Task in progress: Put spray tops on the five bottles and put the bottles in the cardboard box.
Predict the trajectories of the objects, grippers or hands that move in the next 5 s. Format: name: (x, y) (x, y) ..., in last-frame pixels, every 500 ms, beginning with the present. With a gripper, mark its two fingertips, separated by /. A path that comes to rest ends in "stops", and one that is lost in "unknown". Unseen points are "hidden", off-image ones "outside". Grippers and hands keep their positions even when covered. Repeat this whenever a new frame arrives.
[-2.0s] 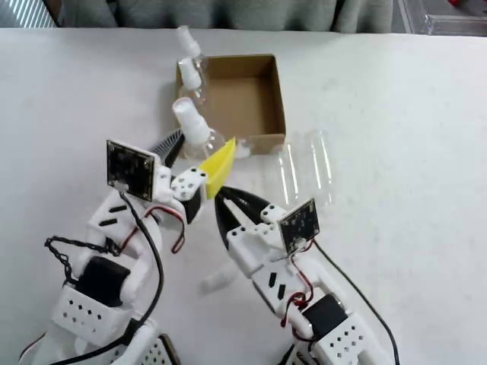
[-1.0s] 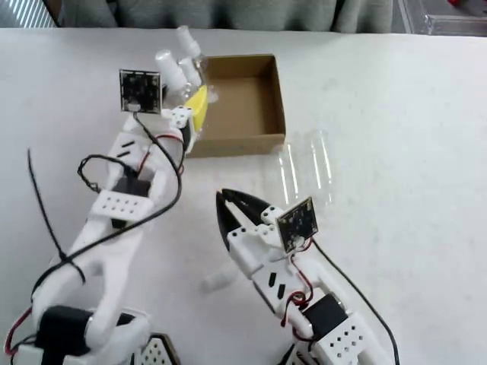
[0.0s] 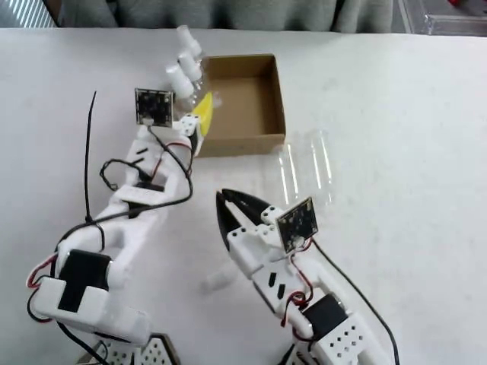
clear bottle with spray top: (186, 96) (185, 98) (184, 103) (185, 104) stops
left gripper: (174, 94)/(211, 92) (173, 97)/(210, 95) (172, 101)/(208, 99) (171, 105)/(209, 104) (167, 112)/(211, 114) (163, 119)/(213, 124) (148, 141)/(202, 146) (145, 189)/(198, 192) (137, 198)/(148, 197) (142, 202)/(149, 202) (142, 202)/(149, 202)
right gripper: (218, 192)/(222, 189) (218, 192)/(222, 189) (218, 192)/(222, 189) (218, 192)/(222, 189) (218, 191)/(223, 189) (218, 191)/(223, 189) (219, 195)/(224, 192) (221, 198)/(225, 195) (264, 179)/(269, 178) (294, 178)/(301, 176) (292, 185)/(307, 181)

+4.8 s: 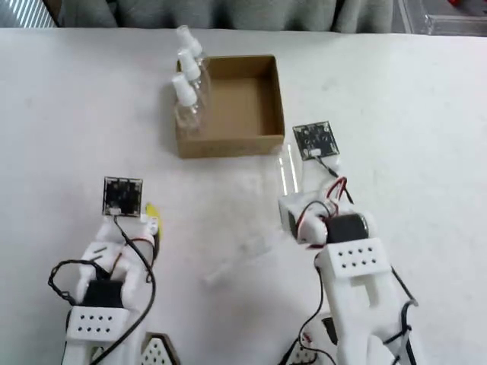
clear empty bottle: (287, 178) (287, 178) (285, 180) (277, 188) (259, 176) (253, 170) stops
left gripper: (142, 202)/(149, 202) (142, 202)/(149, 202) (142, 202)/(149, 202) (142, 202)/(149, 202) (137, 202)/(144, 202) (132, 202)/(139, 202) (131, 201)/(138, 202) (130, 200)/(136, 203) (134, 190)/(140, 198) (175, 210)/(178, 219) (212, 204)/(211, 218)
right gripper: (298, 190)/(307, 188) (283, 176)/(306, 170) (270, 175)/(300, 166) (263, 185)/(289, 174) (247, 187)/(266, 167) (240, 187)/(256, 161) (293, 209)/(308, 195) (346, 232)/(360, 228) (382, 250)/(393, 253) (377, 253)/(387, 256) (374, 255)/(384, 257)

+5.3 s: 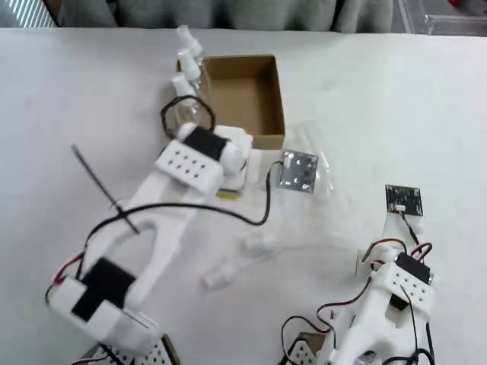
clear empty bottle: (253, 170) (253, 170) (253, 170) (254, 171) (241, 179) (220, 191) (216, 194) (216, 194) (216, 194) (204, 195) (183, 197)
left gripper: (231, 176)/(228, 198) (270, 169)/(264, 197) (271, 162)/(267, 192) (265, 160)/(263, 193) (238, 164)/(237, 195) (200, 171)/(199, 199) (203, 177)/(202, 207) (211, 179)/(210, 216) (216, 180)/(216, 218) (207, 179)/(213, 210) (188, 176)/(203, 198)

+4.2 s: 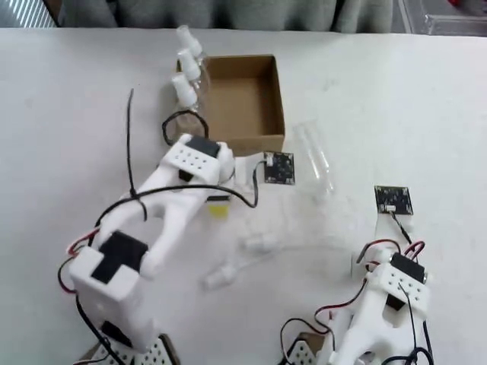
clear empty bottle: (216, 194) (195, 196) (175, 198) (152, 201) (121, 207) (94, 210) (90, 206) (91, 206) (91, 206) (101, 205) (151, 208)
left gripper: (218, 181)/(218, 217) (199, 178)/(209, 205) (180, 174)/(199, 194) (156, 173)/(183, 184) (115, 177)/(144, 181) (79, 181)/(109, 177) (74, 181)/(103, 175) (74, 181)/(103, 175) (74, 181)/(103, 175) (84, 178)/(114, 174) (142, 179)/(174, 179)
right gripper: (371, 255)/(380, 257) (369, 255)/(379, 257) (368, 255)/(378, 257) (361, 254)/(370, 254) (328, 246)/(335, 240) (297, 243)/(301, 230) (276, 254)/(274, 235) (267, 254)/(264, 237) (266, 243)/(263, 230) (286, 215)/(289, 206) (337, 204)/(344, 197)

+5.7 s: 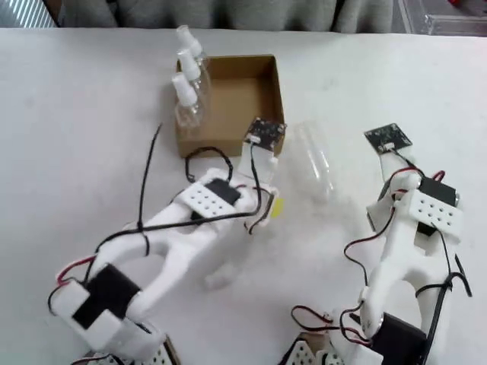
clear empty bottle: (314, 160) (314, 160) (314, 160) (314, 160) (314, 160) (314, 160) (298, 154) (283, 148) (204, 215) (193, 231) (194, 232)
white spray top with tube: (228, 273) (228, 273) (228, 273) (228, 273) (228, 273) (228, 273) (228, 273) (228, 273) (228, 273) (227, 277) (221, 288)
left gripper: (254, 192)/(283, 205) (221, 184)/(265, 197) (188, 175)/(248, 188) (118, 209)/(185, 216) (96, 221)/(161, 217) (96, 221)/(161, 217) (86, 224)/(151, 217) (76, 227)/(142, 217) (59, 232)/(122, 216) (40, 232)/(99, 208) (40, 231)/(100, 207)
right gripper: (384, 215)/(393, 212) (374, 210)/(383, 206) (364, 205)/(373, 200) (337, 184)/(352, 175) (308, 165)/(335, 151) (293, 166)/(326, 151) (284, 166)/(312, 149) (275, 166)/(298, 148) (203, 234)/(217, 211) (192, 247)/(205, 222) (208, 245)/(226, 214)

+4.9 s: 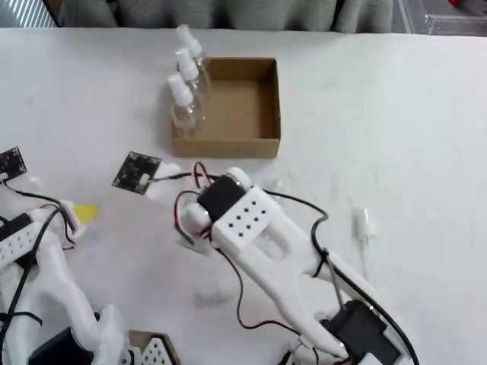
white spray top with tube: (221, 291) (221, 277) (221, 277) (221, 277) (221, 277) (221, 277) (221, 277) (221, 277) hidden hidden hidden
left gripper: (40, 231)/(100, 208) (40, 231)/(100, 207) (67, 198)/(133, 189) (85, 198)/(145, 207) (103, 199)/(157, 226) (76, 224)/(137, 225) (57, 229)/(117, 215) (43, 231)/(102, 210) (36, 232)/(93, 209) (29, 233)/(85, 207) (24, 234)/(80, 206)
right gripper: (196, 246)/(214, 214) (253, 243)/(274, 211) (358, 230)/(387, 211) (358, 239)/(386, 222) (358, 249)/(385, 233) (295, 262)/(314, 237) (247, 284)/(254, 255) (223, 281)/(224, 254) (205, 251)/(208, 231) (186, 220)/(192, 208) (175, 202)/(183, 194)

